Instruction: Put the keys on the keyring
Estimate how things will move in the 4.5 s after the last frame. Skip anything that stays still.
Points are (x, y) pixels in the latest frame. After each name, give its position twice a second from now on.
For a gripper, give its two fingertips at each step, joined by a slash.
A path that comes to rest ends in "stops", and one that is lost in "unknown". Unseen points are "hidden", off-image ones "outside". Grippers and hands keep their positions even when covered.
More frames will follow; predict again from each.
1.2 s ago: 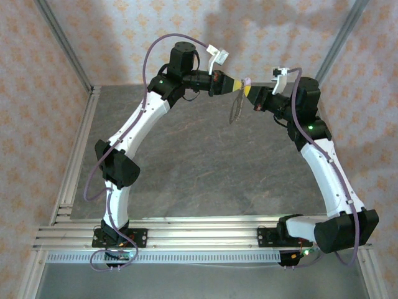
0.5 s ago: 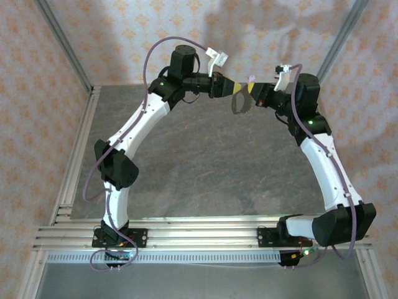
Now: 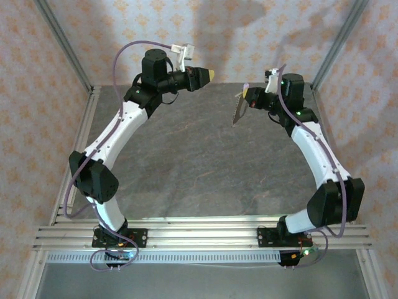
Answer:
metal keyring holder plate: (239, 110) (228, 117) (220, 125) (218, 132) (221, 138) stops
key with purple tag: (244, 90) (231, 107) (225, 126) (228, 145) (226, 157) stops
robot's left gripper: (210, 73)/(213, 73) (202, 77)/(206, 77) (200, 80)/(204, 80) (202, 83)/(206, 83) (197, 85)/(208, 86) (151, 94)/(174, 94) (107, 137)/(131, 131) (118, 143)/(140, 141) (121, 141)/(143, 139) (121, 140)/(143, 139)
robot's right gripper: (245, 92)/(245, 92) (232, 100)/(232, 100) (224, 132)/(224, 132) (228, 144)/(228, 144) (227, 142)/(240, 147) (259, 108)/(280, 118) (283, 123)/(304, 134) (271, 146)/(292, 152) (269, 136)/(289, 141) (268, 136)/(289, 141)

